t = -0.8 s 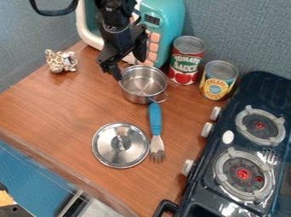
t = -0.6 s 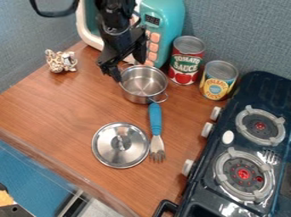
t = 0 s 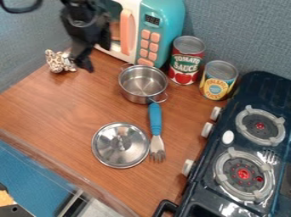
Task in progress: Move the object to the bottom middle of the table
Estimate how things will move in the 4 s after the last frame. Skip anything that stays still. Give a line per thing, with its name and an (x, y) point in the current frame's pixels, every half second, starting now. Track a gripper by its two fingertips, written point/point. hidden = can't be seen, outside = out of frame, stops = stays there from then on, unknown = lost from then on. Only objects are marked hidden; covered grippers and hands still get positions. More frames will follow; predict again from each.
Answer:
spotted plush toy: (61, 62) (61, 61) (61, 60) (61, 59) (61, 58) (62, 61) (66, 63) (64, 79) (56, 108)
black robot gripper: (91, 72)/(108, 50) (67, 68)/(80, 48) (60, 69)/(71, 53) (59, 68)/(67, 55) (62, 66)/(67, 57) (63, 68)/(68, 58) (68, 67)/(73, 58) (65, 83)/(72, 73) (55, 111)/(66, 100)

